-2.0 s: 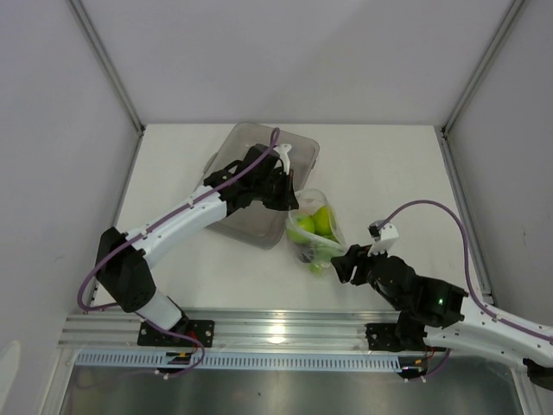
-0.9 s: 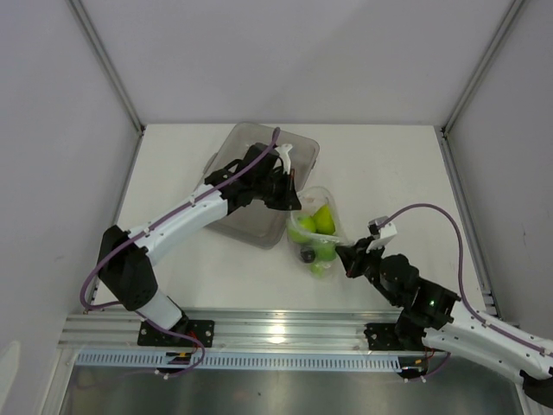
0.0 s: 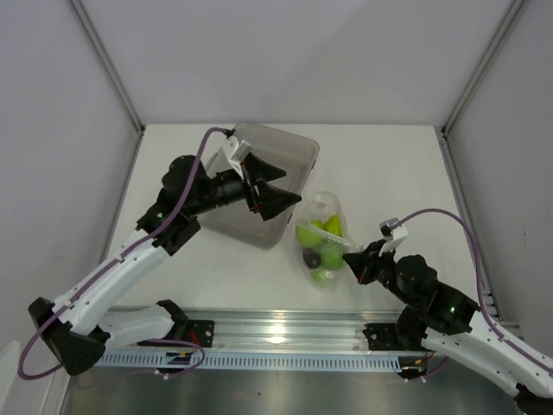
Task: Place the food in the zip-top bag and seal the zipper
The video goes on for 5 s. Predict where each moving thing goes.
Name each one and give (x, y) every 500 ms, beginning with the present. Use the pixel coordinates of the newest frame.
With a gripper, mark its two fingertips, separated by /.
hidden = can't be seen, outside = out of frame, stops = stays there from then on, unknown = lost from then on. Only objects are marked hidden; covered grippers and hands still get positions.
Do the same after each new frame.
clear zip-top bag: (322, 239) (321, 242) (320, 248) (318, 250) (318, 250) (318, 250) (317, 250) (321, 253) (324, 253) (323, 250) (319, 250)
green apple: (309, 234) (308, 237) (305, 239) (304, 239) (304, 239) (304, 239) (305, 240) (309, 248) stops
yellow-green pear: (331, 228) (330, 231) (328, 234) (327, 236) (327, 236) (326, 236) (326, 236) (327, 243) (328, 244) (326, 242) (324, 242)
purple eggplant: (311, 258) (308, 259) (305, 260) (305, 260) (305, 260) (305, 260) (306, 261) (315, 268) (321, 270) stops
white radish with green leaves: (321, 272) (320, 276) (320, 278) (320, 279) (320, 279) (320, 279) (320, 279) (331, 279) (336, 278) stops
robot's left gripper: (287, 174)/(301, 196) (331, 204)/(327, 233) (343, 222)/(337, 243) (350, 238)/(344, 254) (349, 244)/(344, 256) (351, 243)/(347, 254) (350, 247)/(349, 251) (345, 240)/(345, 242) (341, 235)/(341, 236) (343, 237)/(343, 239) (340, 240)/(340, 241)
robot's right gripper: (344, 255)/(344, 255) (338, 259)/(338, 259) (334, 259)/(334, 259) (334, 259)/(334, 259) (334, 259)/(334, 259) (334, 259)/(334, 259) (335, 259)/(335, 259) (344, 255)/(344, 255) (344, 253)/(352, 250) (336, 247)/(345, 243) (340, 248)/(354, 242)

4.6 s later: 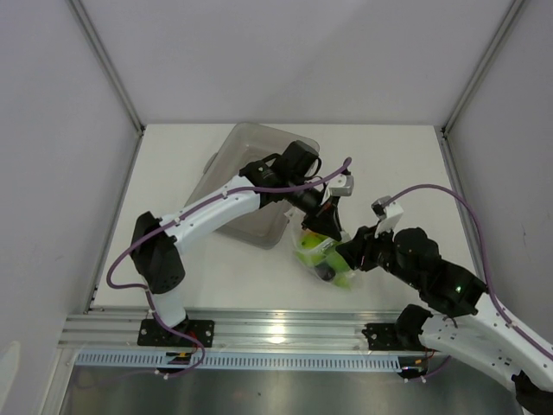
clear zip-top bag: (322, 250) (318, 250) (315, 250) (315, 251) (314, 250) (313, 250) (312, 251) (310, 251) (312, 251) (315, 251) (321, 255)
green apple: (310, 249) (308, 250) (306, 251) (303, 251) (302, 250) (301, 253) (300, 256) (298, 258) (297, 256) (299, 255) (305, 255)
yellow-green pear: (326, 242) (323, 243) (321, 243) (320, 244) (319, 243) (317, 242) (314, 240) (312, 239) (313, 239) (316, 239) (324, 241)
round green cabbage: (339, 259) (335, 261) (332, 263) (330, 263) (330, 262) (329, 260) (329, 258) (327, 258) (327, 257) (330, 257) (337, 257)
purple eggplant: (323, 270) (321, 272) (319, 273) (313, 271) (312, 272) (315, 272) (317, 272) (316, 273) (313, 273) (314, 273) (320, 274)
orange fruit: (311, 239) (307, 240) (303, 241) (302, 242) (301, 242) (299, 244) (297, 246) (295, 247) hidden hidden hidden
robot's left gripper: (342, 238)/(342, 239) (340, 241)/(339, 242) (337, 245)/(337, 246) (336, 247)/(336, 248) (336, 245)/(336, 246) (340, 231)/(340, 232) (333, 232)/(333, 233) (331, 235)/(331, 236) (330, 235)/(330, 236) (330, 234)/(330, 234) (323, 227)/(323, 228)
robot's right gripper: (337, 246)/(347, 242) (337, 249)/(353, 243) (324, 256)/(334, 250) (330, 251)/(336, 247) (330, 248)/(330, 248) (343, 243)/(343, 243) (332, 241)/(342, 234) (324, 242)/(332, 236) (326, 240)/(328, 238) (332, 237)/(332, 237) (346, 236)/(346, 236)

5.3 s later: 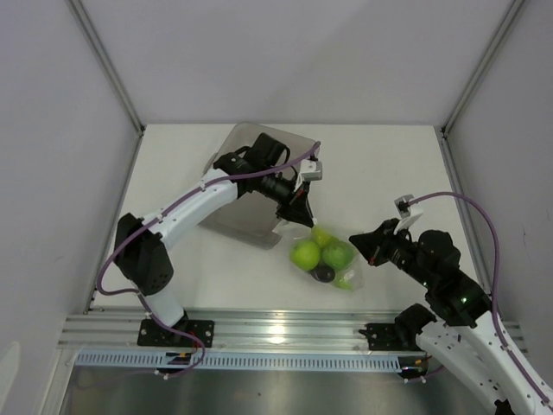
clear zip-top bag: (322, 253) (321, 250) (314, 242) (307, 240) (306, 244) (306, 246) (308, 247) (313, 248) (317, 249) (320, 249) (327, 238)
green apple: (305, 254) (304, 254) (299, 250) (294, 250) (293, 253) (294, 256) (295, 256) (298, 254) (300, 252) (302, 251) (308, 235)
yellow-green pear: (323, 238) (320, 235) (306, 229) (298, 228) (299, 232) (300, 235) (302, 237) (308, 237) (313, 237) (317, 238) (327, 229)
round green cabbage: (338, 254) (337, 252) (329, 240) (325, 237) (326, 243) (327, 246) (328, 250) (332, 253) (335, 257) (337, 260) (338, 252)
purple eggplant: (321, 272) (321, 271) (318, 263) (313, 260) (312, 263) (313, 265) (313, 266) (314, 268) (315, 269) (314, 270) (313, 257)
white radish with green leaves: (340, 278) (338, 275) (330, 265) (322, 258) (319, 259) (318, 260) (319, 263) (321, 266) stops
orange fruit: hidden (298, 246) (287, 248) (276, 249) (273, 250) (273, 252) (276, 250) (281, 247) (285, 243) (288, 242) hidden
robot's left gripper: (313, 223)/(313, 224) (296, 215)/(296, 216) (288, 214)/(288, 215) (286, 217)/(286, 217) (289, 223)/(289, 224) (290, 228)/(290, 229) (289, 229)/(289, 230) (289, 225)/(289, 226) (278, 215)/(278, 216) (276, 201)/(279, 212) (286, 185)/(295, 213)
robot's right gripper: (351, 236)/(351, 236) (361, 236)/(361, 236) (381, 229)/(381, 229) (337, 232)/(362, 229) (323, 210)/(347, 198) (298, 230)/(313, 215) (302, 235)/(304, 234) (305, 230)/(305, 230) (318, 228)/(318, 228) (320, 234)/(320, 234) (324, 221)/(324, 221)

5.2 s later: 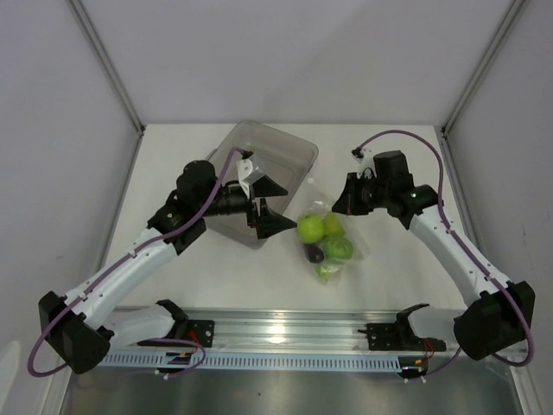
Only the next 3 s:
clear zip-top bag: (330, 233) (347, 221) (360, 218) (367, 220) (373, 220) (367, 220) (367, 220)
green apple: (310, 228) (330, 212) (350, 205) (364, 204) (370, 205) (359, 205) (359, 205)
yellow-green pear: (332, 225) (348, 214) (362, 211) (370, 214) (370, 217) (365, 216) (365, 216)
round green cabbage: (338, 249) (355, 235) (370, 232) (378, 234) (387, 233) stops
purple eggplant: (313, 252) (325, 232) (338, 220) (349, 216) (358, 219) (350, 222) (350, 222)
white radish with green leaves: (326, 265) (333, 252) (341, 242) (348, 239) (358, 241) stops
orange fruit: hidden (329, 211) (333, 209) (340, 207) (344, 211) (337, 214) (337, 214)
robot's left gripper: (289, 194)/(297, 223) (299, 211)/(309, 235) (303, 216)/(312, 240) (298, 220)/(311, 241) (297, 225)/(310, 244) (298, 226)/(310, 243) (290, 240)/(304, 251)
robot's right gripper: (333, 209)/(333, 209) (361, 194)/(361, 194) (382, 200)/(382, 200) (391, 206)/(391, 206) (389, 200)/(405, 210) (392, 168)/(419, 182) (332, 231)/(363, 236)

